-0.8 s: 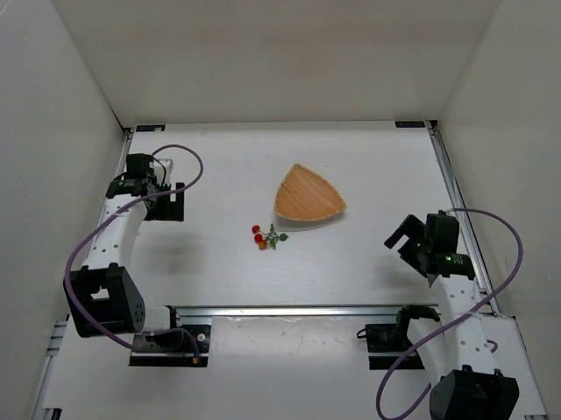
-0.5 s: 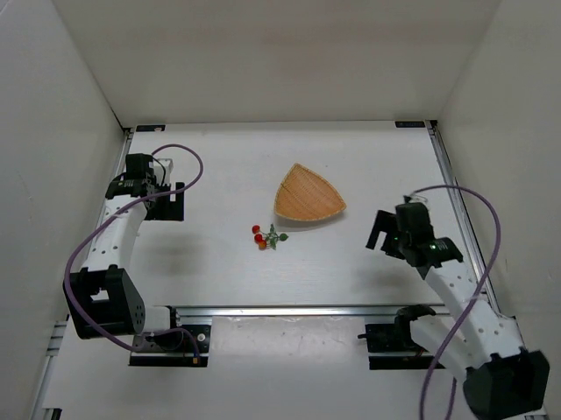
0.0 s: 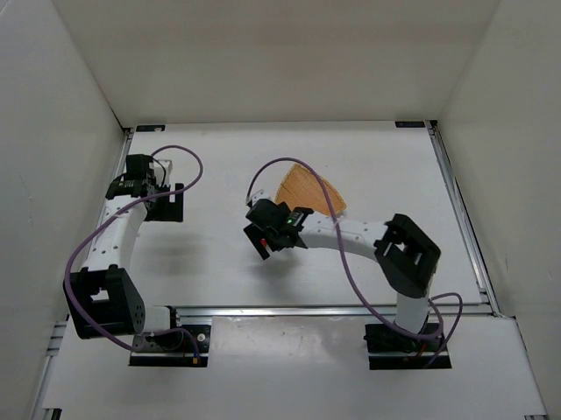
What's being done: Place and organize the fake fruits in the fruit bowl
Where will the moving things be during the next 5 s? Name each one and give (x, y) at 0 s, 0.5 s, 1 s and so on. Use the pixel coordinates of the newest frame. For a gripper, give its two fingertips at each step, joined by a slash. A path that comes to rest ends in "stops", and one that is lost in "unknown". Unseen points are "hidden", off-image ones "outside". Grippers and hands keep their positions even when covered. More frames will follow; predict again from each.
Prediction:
fake fruit sprig with green leaves: (269, 238) (265, 240) (265, 246) (264, 252) (295, 212) (308, 197) stops
single red cherry with stem: hidden hidden (246, 234) (248, 234) (248, 234) (248, 234) (247, 234) (245, 230) hidden (301, 199) (301, 199)
robot's left gripper: (151, 219)/(180, 219) (150, 223)/(179, 223) (150, 224)/(179, 224) (150, 224)/(179, 225) (181, 216)/(207, 226) (234, 220)/(250, 242) (242, 227)/(249, 239) (243, 229)/(246, 234) (268, 176)/(272, 181) (282, 182)/(297, 201) (186, 165)/(213, 177)
robot's right gripper: (266, 248)/(289, 232) (252, 246)/(271, 232) (259, 243)/(265, 238) (263, 250)/(269, 245) (299, 193)/(307, 191) (305, 186)/(330, 188) (322, 176)/(349, 181) (329, 183)/(355, 188) (345, 190)/(371, 198) (373, 195)/(401, 209) (379, 231)/(407, 246)

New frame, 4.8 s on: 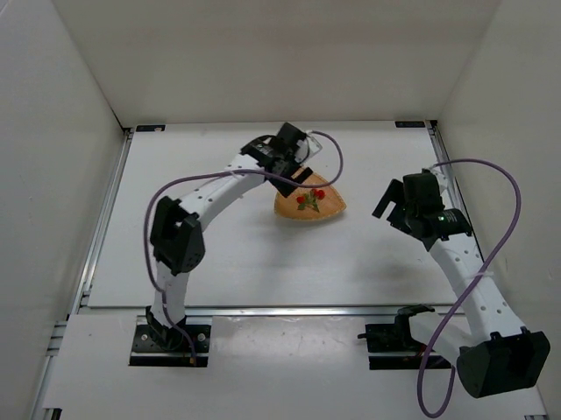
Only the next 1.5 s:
robot's left gripper: (265, 168)/(284, 188) (138, 219)/(167, 224) (136, 226)/(166, 226) (138, 226)/(168, 226)
robot's right gripper: (379, 211)/(407, 226) (379, 236)/(407, 252) stops

